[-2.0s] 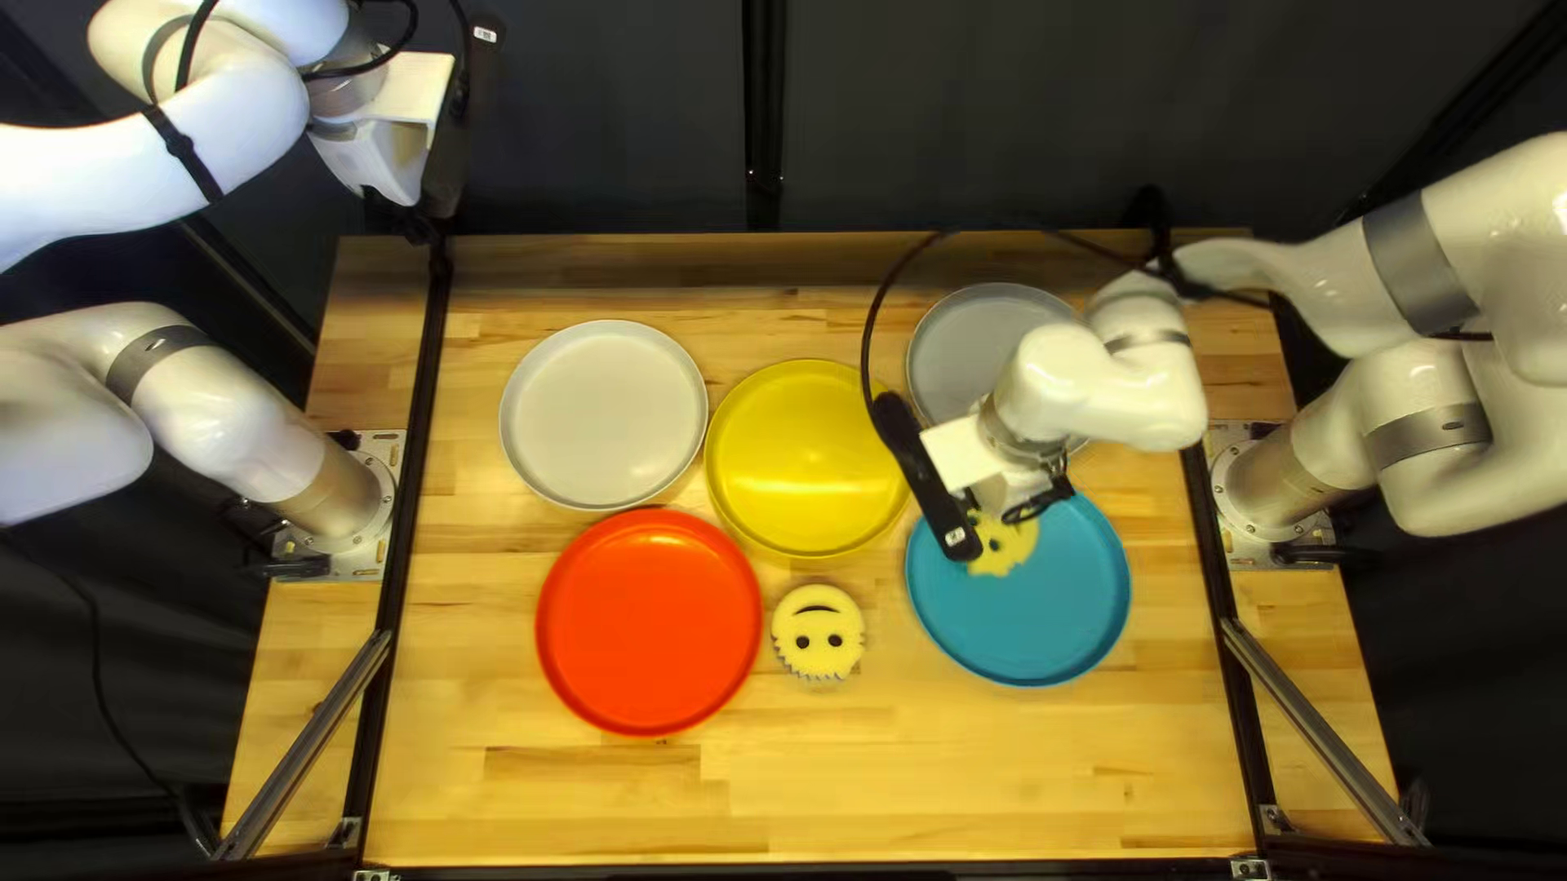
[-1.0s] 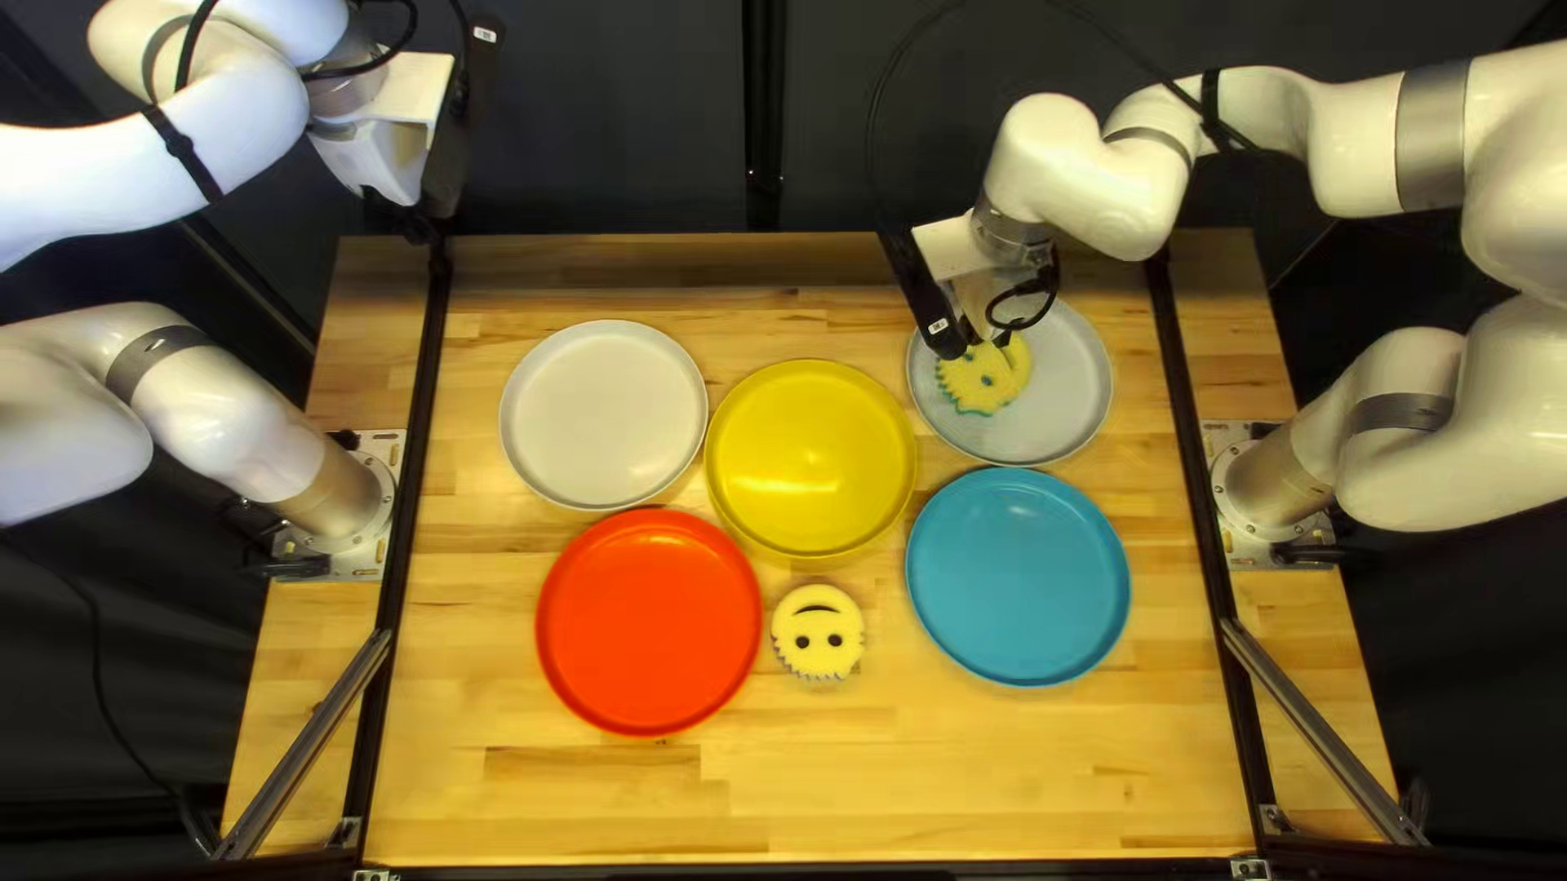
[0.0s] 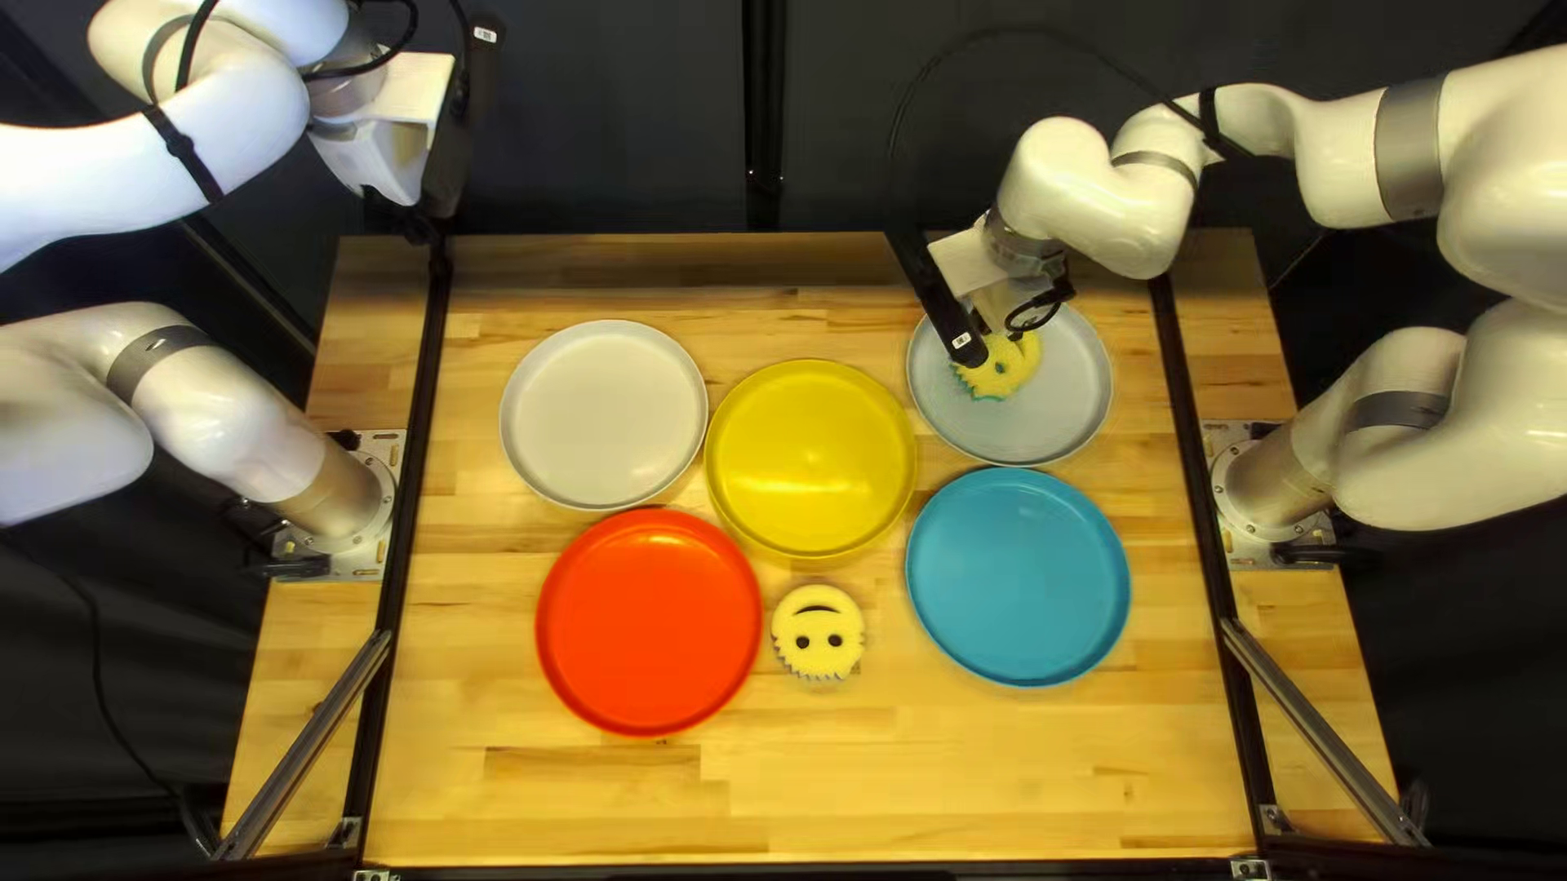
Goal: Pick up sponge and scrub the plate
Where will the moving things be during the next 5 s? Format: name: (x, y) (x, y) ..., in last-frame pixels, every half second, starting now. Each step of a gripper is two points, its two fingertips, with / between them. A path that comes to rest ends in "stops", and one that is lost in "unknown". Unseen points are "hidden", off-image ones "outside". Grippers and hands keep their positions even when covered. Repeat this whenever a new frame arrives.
yellow and green smiley sponge: (994, 360) (996, 362) (992, 360) (972, 377) (972, 383) (973, 373) (979, 353) (987, 352) (995, 356) (1002, 362) (1020, 375)
robot's right gripper: (985, 323)/(985, 323) (987, 325)/(987, 325) (984, 325)/(984, 325) (963, 341)/(963, 341) (965, 319)/(965, 319) (961, 355)/(961, 355) (969, 301)/(969, 301) (973, 344)/(973, 344) (979, 322)/(979, 322) (994, 330)/(994, 330) (1013, 359)/(1013, 359)

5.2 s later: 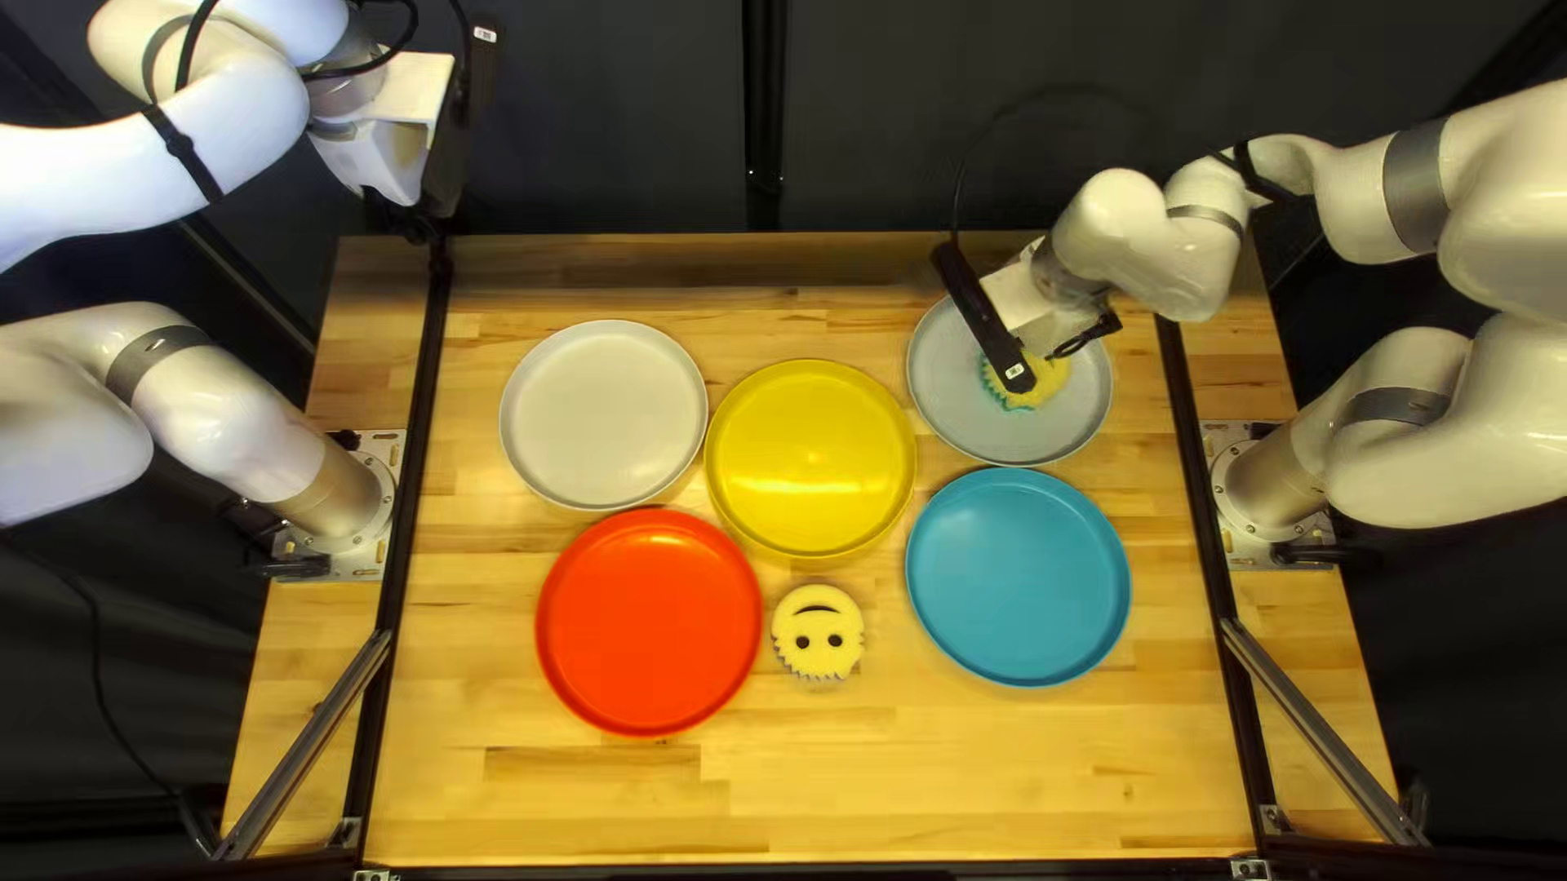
yellow and green smiley sponge: (1026, 369) (1010, 340) (1025, 361) (1035, 347) (1046, 357) (1042, 352) (1019, 333) (1048, 363) (1036, 354) (1031, 354) (1049, 384)
robot's right gripper: (1014, 337)/(1014, 337) (1001, 309)/(1001, 309) (1028, 354)/(1028, 354) (1024, 320)/(1024, 320) (1035, 324)/(1035, 324) (1026, 318)/(1026, 318) (1006, 308)/(1006, 308) (1038, 338)/(1038, 338) (1000, 307)/(1000, 307) (1016, 327)/(1016, 327) (1038, 358)/(1038, 358)

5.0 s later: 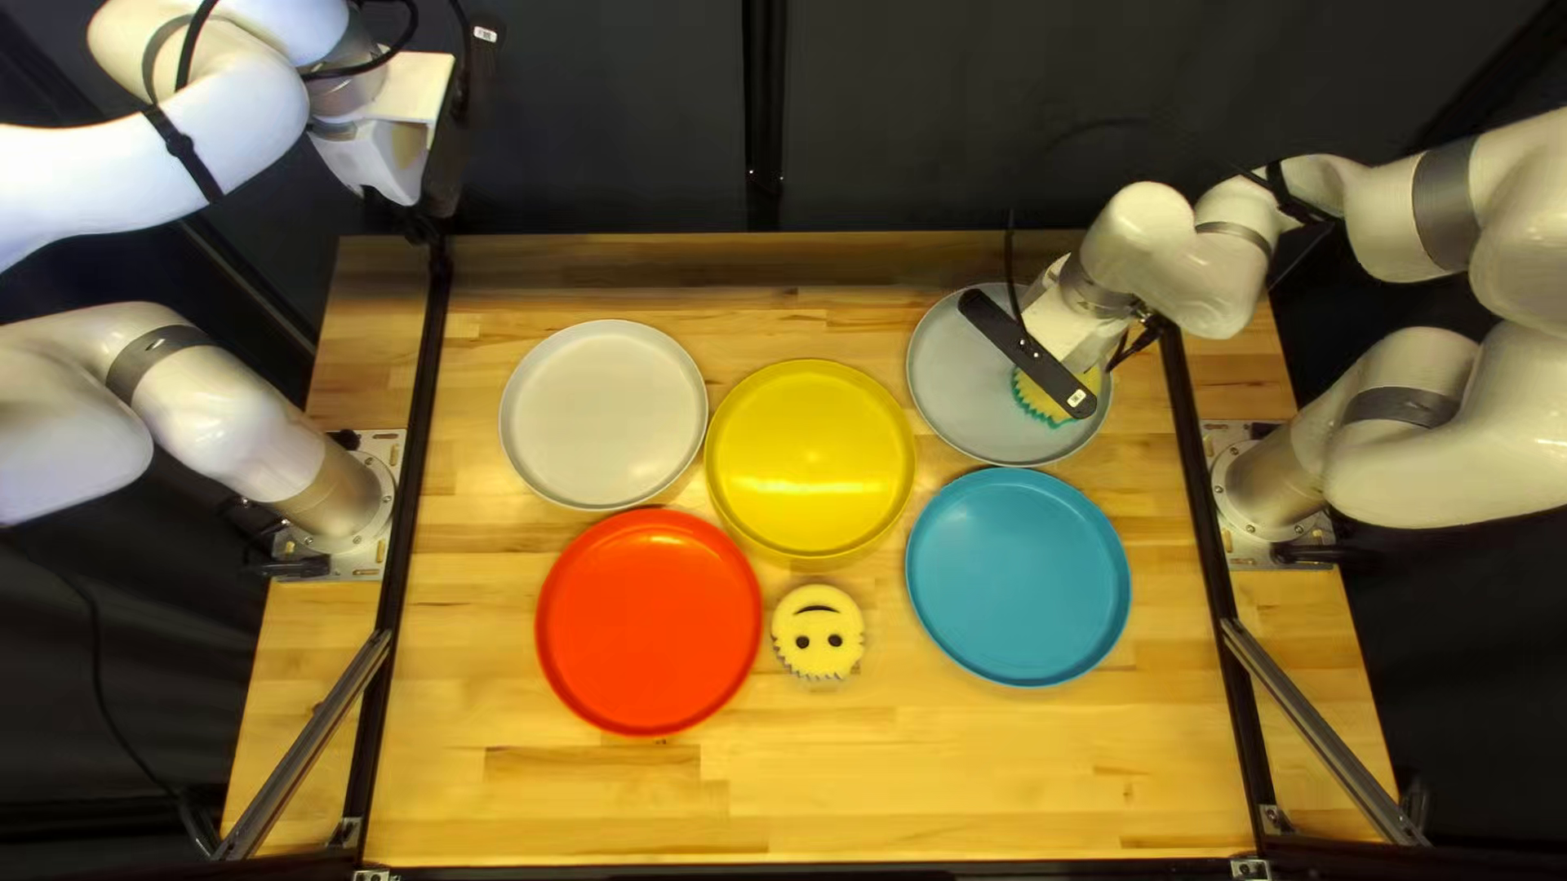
yellow and green smiley sponge: (1053, 387) (1007, 351) (1014, 373) (1019, 393) (979, 373) (970, 383) (990, 413) (975, 380) (992, 406) (994, 392) (1005, 384)
robot's right gripper: (1039, 358)/(1039, 358) (987, 320)/(987, 320) (976, 323)/(976, 323) (1007, 366)/(1007, 366) (963, 342)/(963, 342) (955, 354)/(955, 354) (971, 392)/(971, 392) (954, 338)/(954, 338) (973, 376)/(973, 376) (989, 371)/(989, 371) (964, 324)/(964, 324)

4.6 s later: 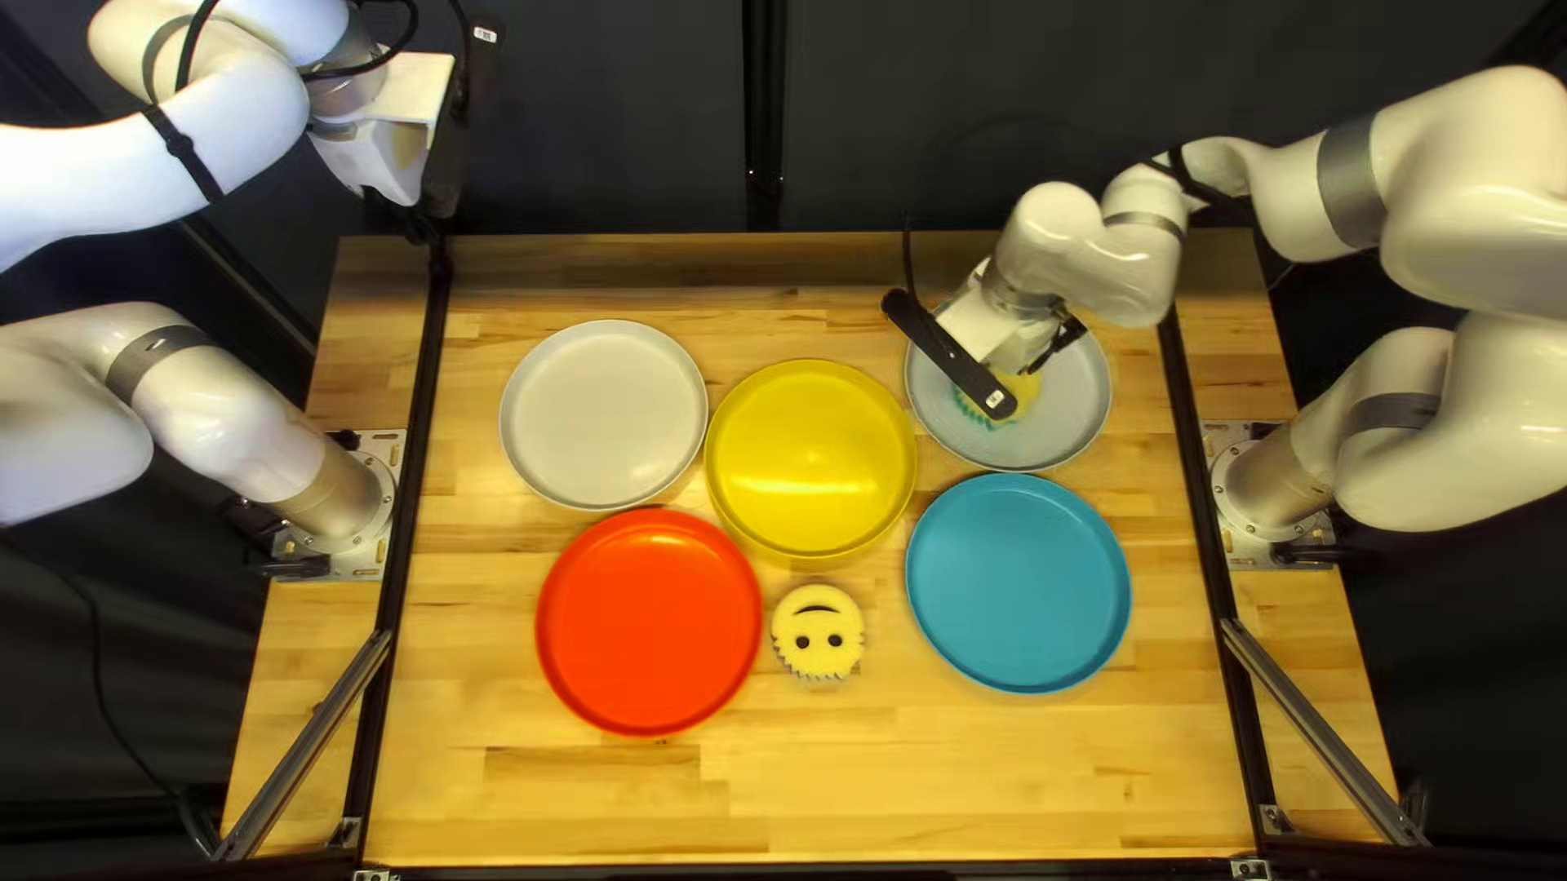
yellow and green smiley sponge: (994, 389) (1008, 383) (1028, 381) (1046, 380) (1046, 370) (1046, 361) (1026, 351) (999, 344) (1033, 368) (1011, 368) (1004, 368)
robot's right gripper: (981, 359)/(981, 359) (969, 328)/(969, 328) (1020, 360)/(1020, 360) (1010, 337)/(1010, 337) (980, 317)/(980, 317) (1021, 328)/(1021, 328) (1009, 320)/(1009, 320) (983, 316)/(983, 316) (1033, 352)/(1033, 352) (992, 335)/(992, 335) (976, 333)/(976, 333)

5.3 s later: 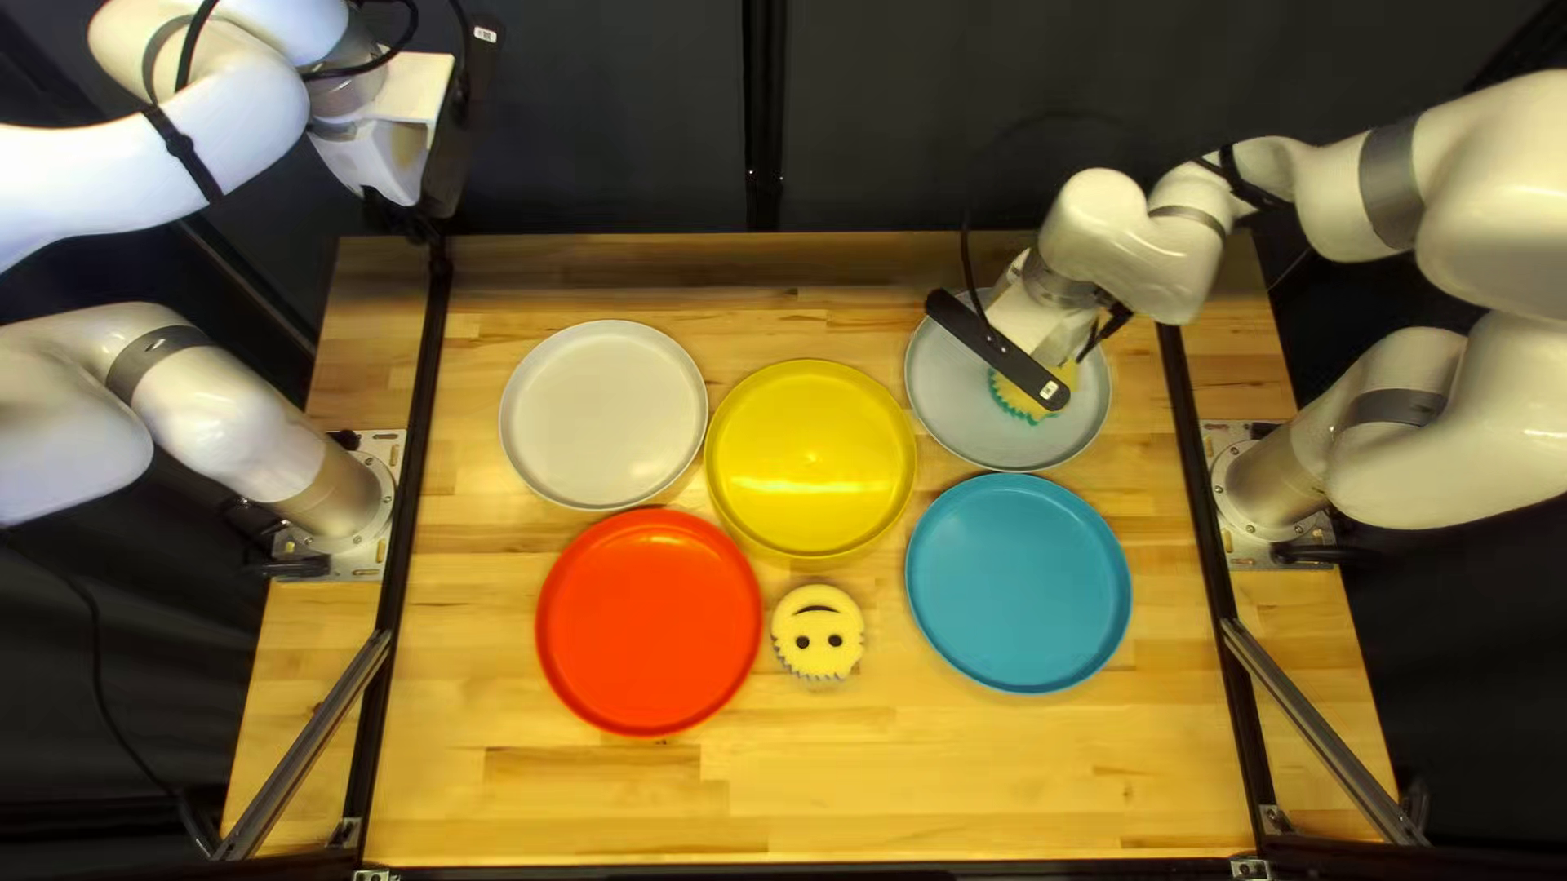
yellow and green smiley sponge: (1033, 384) (1006, 366) (935, 330) (864, 294) (850, 286) stops
robot's left gripper: (444, 159)/(420, 236) (444, 159)/(420, 236) (444, 159)/(420, 236) (444, 159)/(420, 236) (444, 159)/(420, 236) (444, 159)/(420, 236) (444, 159)/(420, 236) (444, 159)/(420, 236) (526, 225)/(495, 303) (630, 347)/(594, 423) (632, 348)/(595, 425)
robot's right gripper: (1014, 355)/(1014, 355) (991, 336)/(991, 336) (891, 273)/(891, 273) (869, 271)/(819, 226) (923, 239)/(875, 189) (1056, 176)/(1016, 122) (1182, 169)/(1157, 105) stops

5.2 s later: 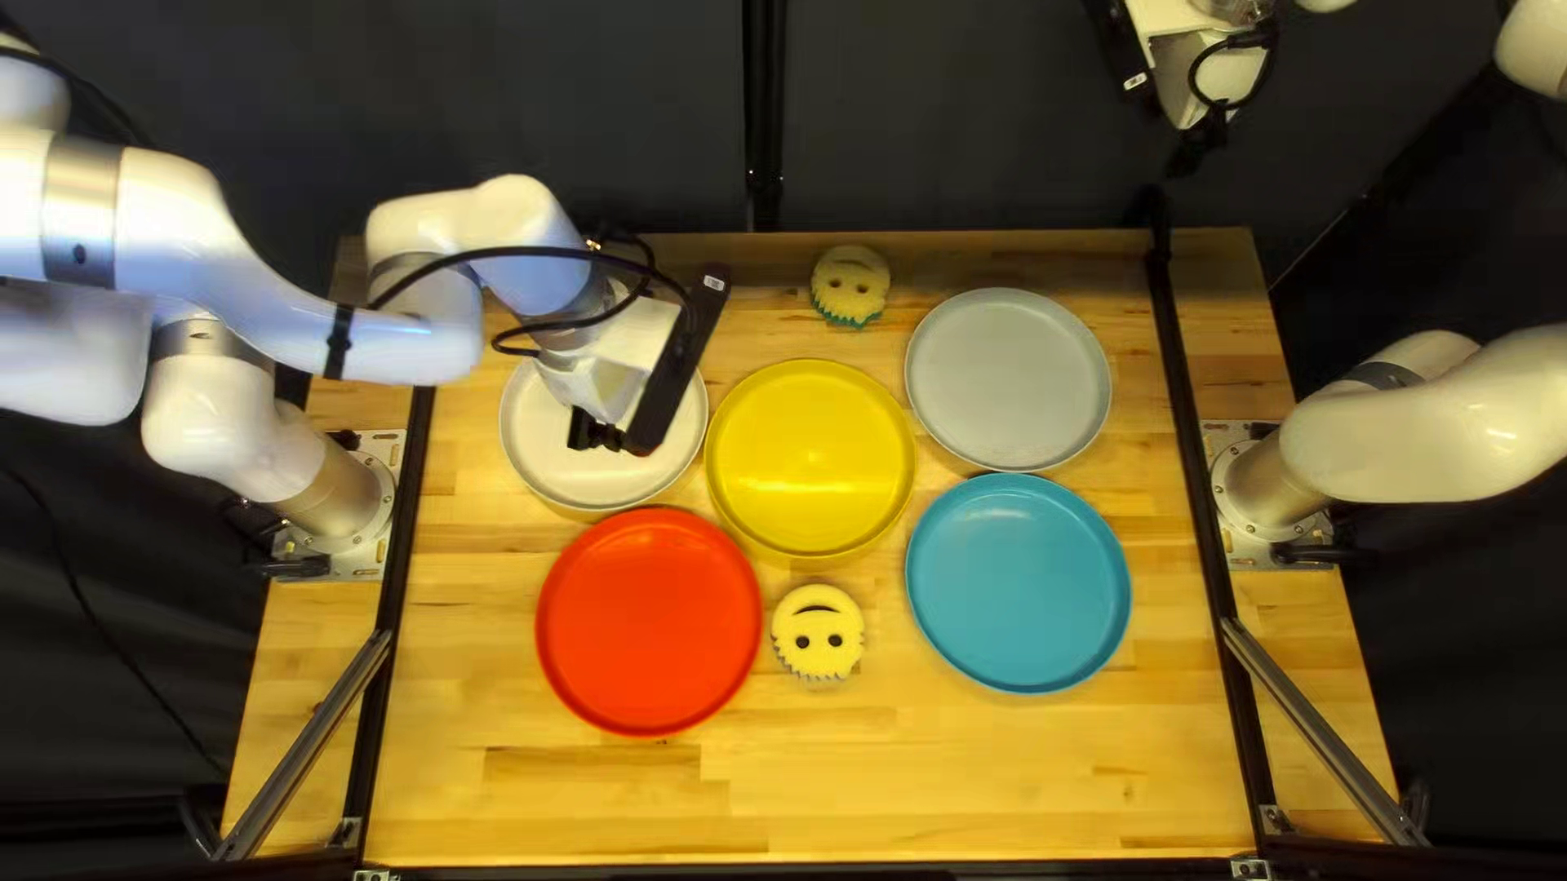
robot's left gripper: (651, 364)/(614, 440) (716, 448)/(674, 526) (731, 492)/(688, 572) (764, 537)/(723, 616) (805, 614)/(761, 694) (807, 648)/(765, 727) (827, 638)/(783, 713) (812, 641)/(776, 701) (794, 669)/(794, 669) (796, 667)/(796, 667) (735, 657)/(735, 657)

